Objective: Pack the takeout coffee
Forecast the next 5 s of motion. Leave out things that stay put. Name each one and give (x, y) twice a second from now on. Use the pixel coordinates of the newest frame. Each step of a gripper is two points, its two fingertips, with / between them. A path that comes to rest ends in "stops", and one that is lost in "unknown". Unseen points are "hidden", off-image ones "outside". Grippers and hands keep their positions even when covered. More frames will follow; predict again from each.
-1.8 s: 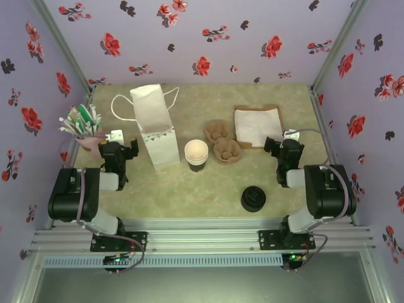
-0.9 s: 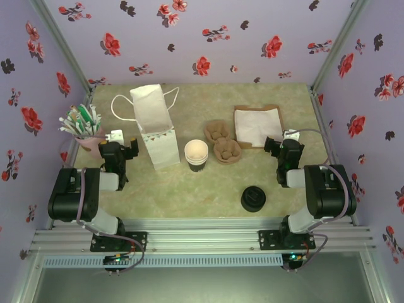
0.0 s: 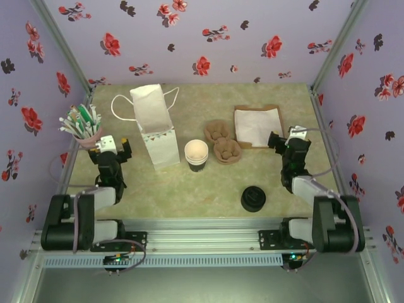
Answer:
robot's left gripper: (98, 145)/(121, 140) (84, 150)/(106, 137) (97, 159)/(117, 148) (124, 168)/(139, 159) (148, 182)/(159, 176) (165, 184)/(175, 179) (169, 180)/(178, 175) (171, 178)/(181, 173) (172, 176)/(182, 171) (173, 175)/(183, 170) (174, 173)/(184, 167)
robot's right gripper: (277, 133)/(299, 138) (292, 127)/(315, 138) (292, 142)/(312, 155) (260, 143)/(276, 153) (223, 146)/(238, 147) (207, 144)/(216, 143) (205, 146)/(211, 145) (205, 147)/(208, 146) (206, 147)/(207, 146) (207, 146)/(207, 146) (210, 146)/(211, 146)

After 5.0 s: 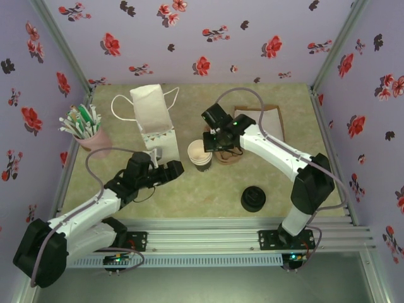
robot's left gripper: (174, 173)/(184, 167) (179, 169)/(189, 162) (183, 167)/(193, 160) (184, 166)/(194, 160) (185, 166)/(195, 160) (190, 169)/(196, 162) (193, 168)/(198, 162) (194, 168)/(198, 162) (193, 168)/(197, 163) stops
robot's right gripper: (211, 146)/(211, 146) (213, 147)/(213, 147) (215, 148)/(215, 148) (214, 148)/(215, 149) (216, 150)/(221, 151) (215, 149)/(219, 149) (215, 149)/(218, 150) (215, 151)/(215, 151) stops

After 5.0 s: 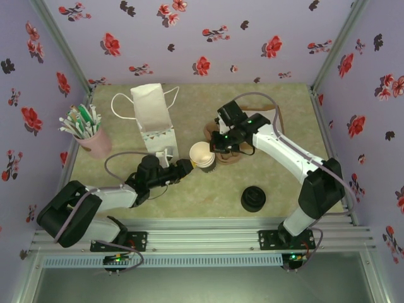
white paper cup: (201, 155) (201, 153) (206, 147) (213, 162) (214, 187) (208, 190) stops
robot's left gripper: (191, 170)/(196, 165) (190, 170)/(195, 165) (187, 168)/(194, 162) (176, 171)/(188, 166) (178, 180)/(192, 177) (180, 181)/(196, 179) (183, 176)/(200, 178) (181, 177)/(199, 179) stops
robot's right gripper: (212, 150)/(212, 151) (213, 149)/(213, 149) (219, 142)/(219, 142) (228, 154)/(228, 154) (227, 186)/(228, 186) (218, 186)/(224, 186) (224, 180)/(247, 181) (248, 188)/(272, 192) (246, 196)/(270, 198) (245, 195)/(266, 197) (246, 196)/(265, 199)

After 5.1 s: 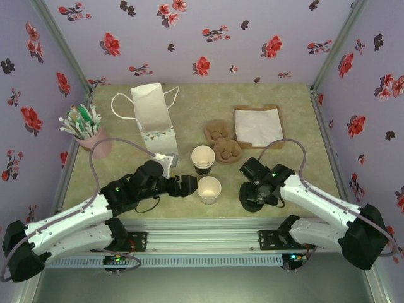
black cup lid: (254, 198) (254, 198) (254, 198) (254, 198) (254, 197) (254, 197) (255, 195) (259, 190) (263, 184) (254, 179) (231, 179)
stack of black lids: (253, 199) (253, 199) (253, 199) (253, 199) (253, 199) (253, 199) (255, 197) (258, 192) (261, 189) stops
robot's left gripper: (180, 178)/(197, 180) (180, 178)/(198, 180) (179, 179)/(197, 181) (179, 179)/(197, 181) (179, 179)/(197, 181) (179, 178)/(197, 181) (188, 183)/(195, 185) (200, 172)/(210, 175) (234, 167)/(243, 170) (219, 153)/(237, 162) (185, 170)/(204, 178)
robot's right gripper: (246, 197)/(265, 199) (246, 197)/(265, 198) (246, 195)/(265, 196) (246, 195)/(265, 196) (246, 194)/(264, 195) (247, 194)/(265, 195) (249, 193)/(267, 194) (254, 181)/(272, 185) (259, 179)/(277, 184) (249, 172)/(267, 175) (223, 174)/(242, 173)

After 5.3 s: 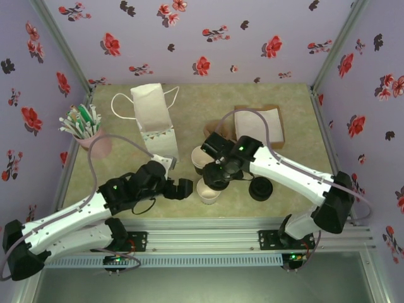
black cup lid: (217, 179) (213, 183) (211, 187) stops
robot's left gripper: (171, 180)/(191, 184) (165, 182)/(184, 182) stops
robot's right gripper: (210, 179)/(228, 175) (205, 186)/(222, 181) (203, 189)/(221, 183) (201, 188)/(219, 182) (201, 190)/(219, 184) (200, 190)/(218, 183) (200, 190)/(218, 184) stops

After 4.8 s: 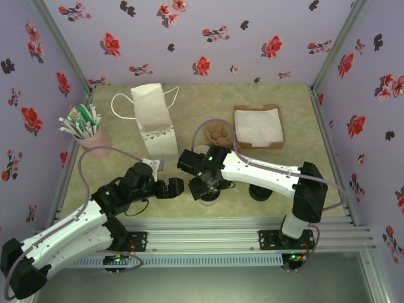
robot's left gripper: (165, 184)/(183, 183) (169, 185)/(183, 184) (185, 188)/(188, 188) (196, 190)/(196, 190) (197, 190)/(197, 190) (197, 190)/(197, 190) (198, 190)/(198, 190) (198, 191)/(198, 191) (195, 190)/(197, 190) (190, 183)/(191, 183) (192, 183)/(193, 183)
robot's right gripper: (200, 194)/(219, 186) (198, 192)/(219, 183) (213, 183)/(225, 180) (225, 185)/(225, 185) (222, 186)/(223, 186) (221, 185)/(221, 185) (220, 185)/(220, 185) (220, 184)/(221, 184) (221, 185)/(225, 186) (227, 191)/(228, 191) (223, 193)/(224, 193)

